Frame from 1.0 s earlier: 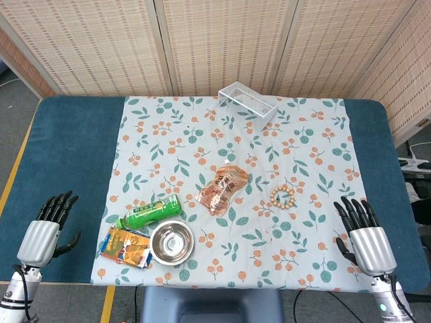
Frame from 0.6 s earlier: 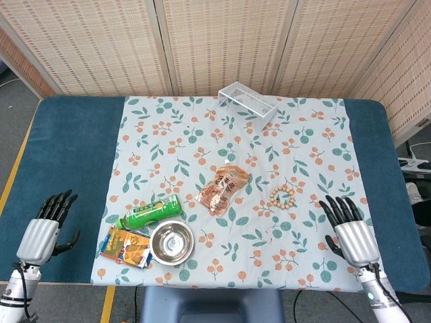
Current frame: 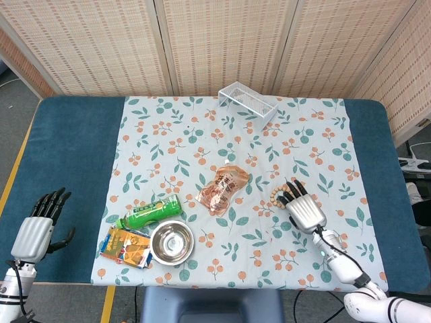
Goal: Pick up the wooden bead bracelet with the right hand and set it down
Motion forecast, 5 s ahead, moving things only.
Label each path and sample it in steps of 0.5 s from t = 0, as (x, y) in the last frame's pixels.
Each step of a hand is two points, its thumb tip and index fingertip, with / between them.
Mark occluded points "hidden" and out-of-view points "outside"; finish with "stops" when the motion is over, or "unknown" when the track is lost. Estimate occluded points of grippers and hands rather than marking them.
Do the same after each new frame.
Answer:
wooden bead bracelet: (283, 197) (283, 197) (282, 199) (275, 203) (263, 201) (265, 203) (264, 212) (265, 213) (267, 211) (265, 213) (262, 218)
right robot hand: (290, 217)/(278, 197) (288, 213)/(279, 198) (283, 210)/(278, 198) (273, 209)/(272, 202) (265, 204)/(263, 197) (264, 210)/(258, 205) (262, 215)/(256, 214) (265, 214)/(256, 215) (267, 212)/(256, 214) (264, 212)/(257, 217) (262, 215)/(253, 220)

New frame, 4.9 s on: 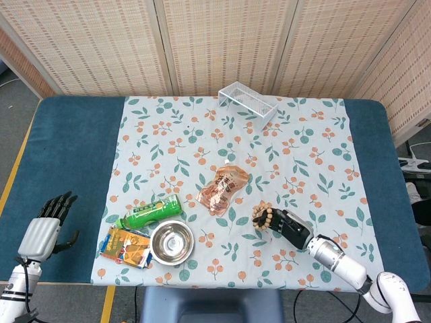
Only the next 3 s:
wooden bead bracelet: (263, 218) (261, 220) (264, 218) (271, 209) (285, 197) (290, 201) (290, 202)
right robot hand: (263, 213)/(253, 220) (259, 221)/(251, 222) (259, 221)/(253, 220) (267, 219)/(262, 215) (286, 206)/(280, 207) (293, 213)/(285, 200) (298, 223)/(287, 190)

